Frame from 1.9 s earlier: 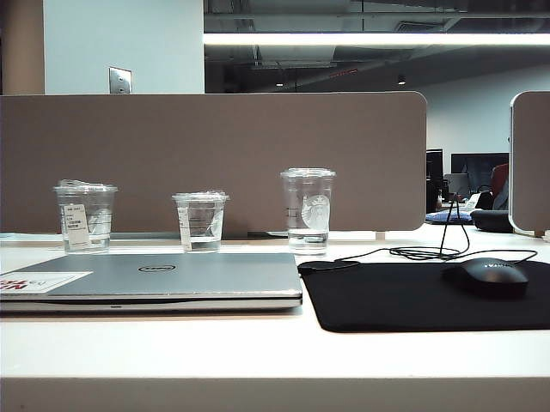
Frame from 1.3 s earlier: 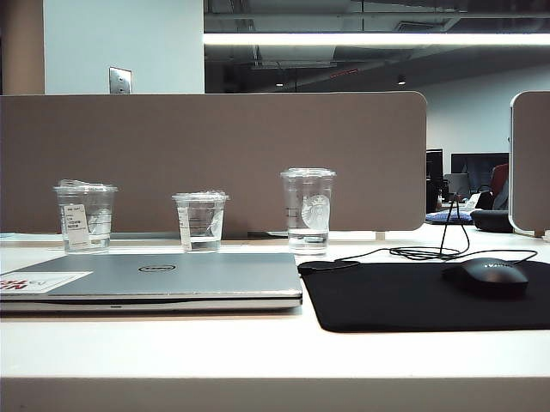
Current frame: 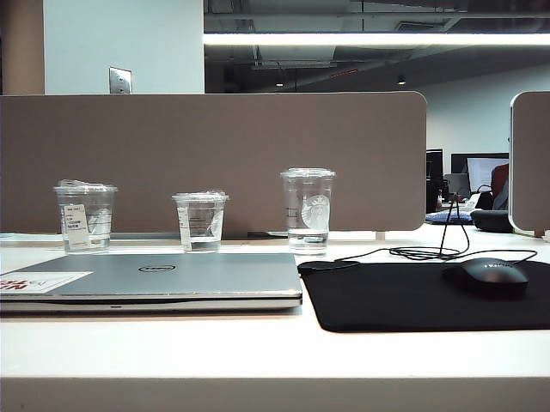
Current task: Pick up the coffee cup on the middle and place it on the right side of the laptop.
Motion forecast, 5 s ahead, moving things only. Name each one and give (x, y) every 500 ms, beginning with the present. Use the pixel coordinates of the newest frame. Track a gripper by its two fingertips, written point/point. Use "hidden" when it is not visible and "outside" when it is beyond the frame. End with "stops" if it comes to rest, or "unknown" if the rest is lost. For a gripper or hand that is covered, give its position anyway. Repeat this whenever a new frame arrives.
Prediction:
robot's left gripper: outside outside outside outside (80, 15)/(82, 14) (117, 114)/(170, 114) (152, 175)/(197, 176) (168, 192)/(212, 191) (180, 206)/(221, 207) (185, 214)/(223, 214) (193, 209)/(220, 210)
robot's right gripper: outside outside outside outside outside outside (396, 15)/(396, 15) (396, 17)/(396, 17) (402, 28)/(402, 28) stops

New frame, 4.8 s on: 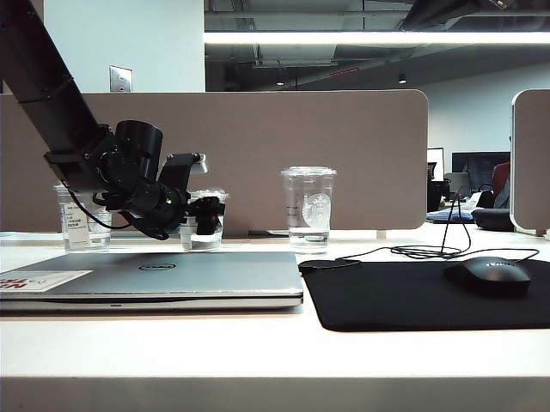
small clear plastic cup with lid: (202, 220) (209, 211) (248, 125) (328, 113) (365, 179) (362, 230) (364, 235) (363, 236) (359, 237) stops
robot's left gripper: (190, 212)/(220, 212) (198, 208)/(225, 207) (236, 115)/(263, 107) (321, 103)/(352, 90) (355, 184)/(393, 176) (353, 219)/(392, 213) (345, 229)/(401, 220) (320, 182)/(374, 176) (237, 26)/(288, 10) outside outside
robot's right gripper: (403, 30)/(403, 30) (403, 30)/(403, 30) (404, 16)/(404, 16) outside outside outside outside outside outside outside outside

